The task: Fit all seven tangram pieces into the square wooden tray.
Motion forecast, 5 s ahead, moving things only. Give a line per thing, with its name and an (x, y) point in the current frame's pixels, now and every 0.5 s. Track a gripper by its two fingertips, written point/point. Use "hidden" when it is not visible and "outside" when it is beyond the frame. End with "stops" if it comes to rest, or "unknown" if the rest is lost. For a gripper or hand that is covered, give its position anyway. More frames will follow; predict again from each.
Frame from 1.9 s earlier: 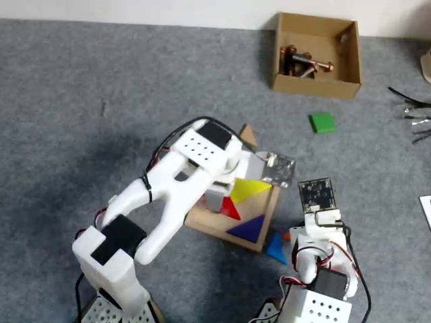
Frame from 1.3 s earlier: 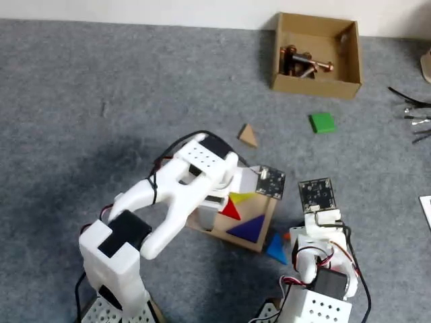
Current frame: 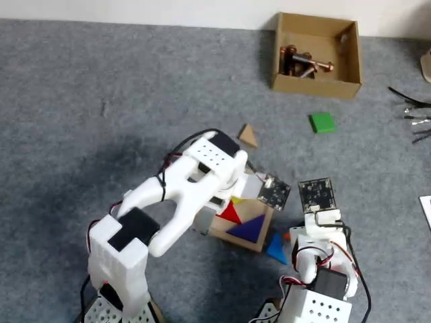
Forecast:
left gripper: (221, 201)/(203, 233) (224, 196)/(207, 225) (220, 201)/(203, 233) (218, 203)/(199, 234) (217, 202)/(199, 233) (224, 192)/(208, 223) (225, 192)/(209, 221) (224, 191)/(209, 221) (223, 192)/(208, 223) (222, 198)/(205, 227) (222, 199)/(206, 226)

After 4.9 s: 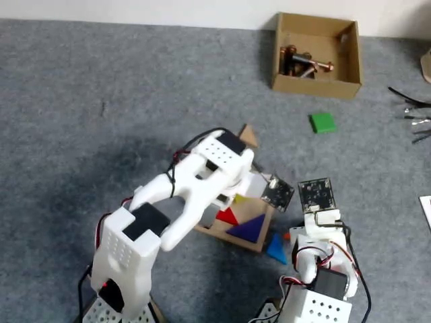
square wooden tray: (234, 203) (236, 202) (237, 201) (230, 192) (225, 187) (220, 184) (218, 176) (213, 161) (211, 156) stops
large red triangle: (218, 209) (220, 207) (220, 206) (215, 197) (210, 192) (205, 189) (204, 181) (199, 164) (198, 159) stops
large yellow triangle: (242, 186) (244, 184) (245, 183) (241, 175) (236, 171) (232, 167) (229, 160) (224, 146) (222, 142) stops
purple triangle: (249, 229) (251, 228) (251, 227) (245, 219) (238, 214) (233, 211) (230, 203) (221, 187) (219, 181) stops
left gripper: (222, 199)/(205, 227) (224, 196)/(210, 221) (225, 198)/(212, 217) (225, 200)/(218, 210) (221, 196)/(214, 206) (217, 193)/(211, 202) (215, 182)/(209, 191) (207, 157)/(204, 167) (204, 147)/(205, 157) (199, 146)/(199, 157) (193, 147)/(191, 160)

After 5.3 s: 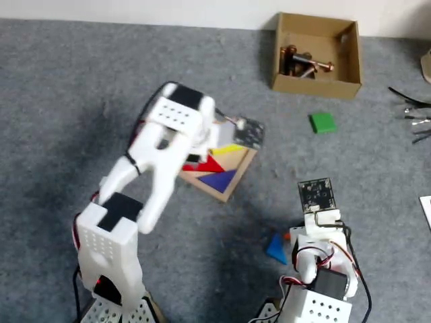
square wooden tray: (211, 155) (211, 155) (211, 155) (210, 161) (209, 167) (212, 176) stops
large red triangle: (198, 158) (198, 158) (198, 158) (203, 165) (207, 173) (209, 183) (210, 185) stops
large yellow triangle: (222, 141) (222, 141) (222, 141) (217, 143) (214, 147) (214, 154) stops
purple triangle: (219, 180) (219, 180) (219, 180) (222, 184) (226, 189) (232, 195) stops
left gripper: (190, 148)/(187, 161) (170, 144)/(168, 159) (172, 148)/(170, 161) (181, 161)/(178, 176) (188, 174)/(186, 191) (194, 182)/(191, 199) (197, 181)/(193, 196) (195, 181)/(193, 198) (196, 182)/(195, 205) (196, 183)/(197, 209) (197, 182)/(198, 208)

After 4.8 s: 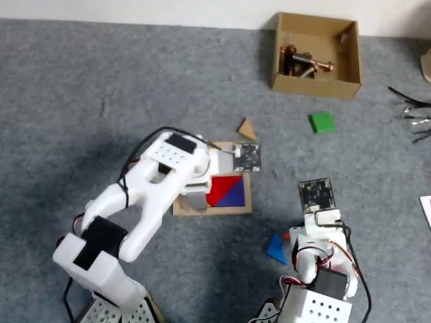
square wooden tray: (211, 178) (211, 178) (211, 178) (211, 179) (211, 180) (212, 181) (215, 182) (227, 183) (228, 183) (232, 181) (238, 178)
large red triangle: (212, 186) (212, 187) (212, 187) (211, 188) (211, 189) (210, 189) (215, 190) (230, 190) (230, 190) (235, 188) (243, 185)
large yellow triangle: (211, 157) (211, 157) (211, 157) (211, 158) (211, 159) (212, 160) (214, 160) (224, 161) (224, 161) (228, 159) (234, 156)
purple triangle: (233, 197) (233, 197) (233, 197) (233, 198) (234, 199) (234, 199) (239, 199) (256, 195) (257, 195) (261, 193) (267, 190)
left gripper: (197, 183)/(197, 209) (198, 180)/(199, 206) (198, 187)/(199, 214) (198, 187)/(198, 213) (198, 188)/(198, 211) (198, 188)/(198, 210) (202, 188)/(201, 207) (208, 186)/(207, 197) (208, 186)/(207, 197) (212, 183)/(211, 194) (217, 181)/(217, 192)

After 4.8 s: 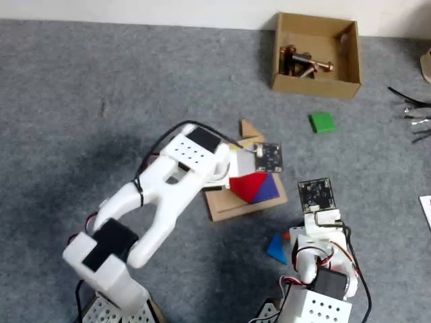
square wooden tray: (238, 178) (238, 178) (238, 178) (238, 178) (238, 178) (238, 178) (238, 178) (240, 177) (256, 183) (273, 196) (269, 198)
large red triangle: (243, 184) (242, 186) (241, 186) (241, 186) (241, 186) (241, 186) (242, 186) (245, 184) (260, 191) (275, 207) (270, 207)
large yellow triangle: (234, 156) (234, 156) (234, 156) (234, 156) (234, 156) (234, 156) (234, 156) (236, 155) (252, 161) (270, 174) (267, 176)
purple triangle: (267, 190) (267, 190) (267, 190) (267, 190) (267, 190) (267, 190) (267, 190) (269, 188) (283, 198) (297, 218) (294, 218)
orange tangram piece: (298, 238) (298, 238) (298, 238) (298, 238) (298, 238) (298, 238) (298, 238) (298, 238) (300, 243) (304, 250) (304, 250)
left gripper: (217, 179)/(216, 190) (217, 184)/(218, 195) (218, 187)/(220, 198) (222, 187)/(224, 199) (227, 188)/(229, 201) (230, 191)/(231, 205) (232, 191)/(234, 206) (230, 186)/(233, 199) (239, 188)/(239, 199) (248, 198)/(247, 209) (228, 198)/(229, 209)

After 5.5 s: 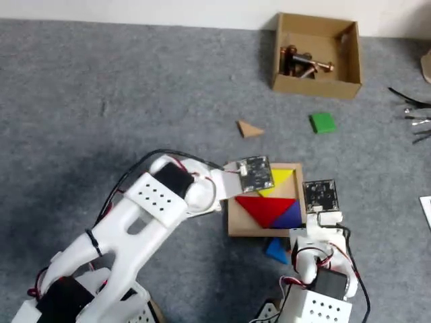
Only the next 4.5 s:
left gripper: (208, 198)/(210, 209) (179, 185)/(174, 194) (151, 195)/(145, 203) (141, 210)/(135, 218) (138, 215)/(133, 223) (135, 216)/(131, 224) (130, 215)/(128, 224) stops
right gripper: (314, 233)/(304, 236) (314, 233)/(304, 236) (314, 233)/(304, 236) (314, 233)/(304, 236) (313, 234)/(304, 236) (316, 231)/(307, 233) (315, 218)/(305, 221) (302, 207)/(292, 212) (292, 206)/(282, 211) (285, 205)/(275, 210)

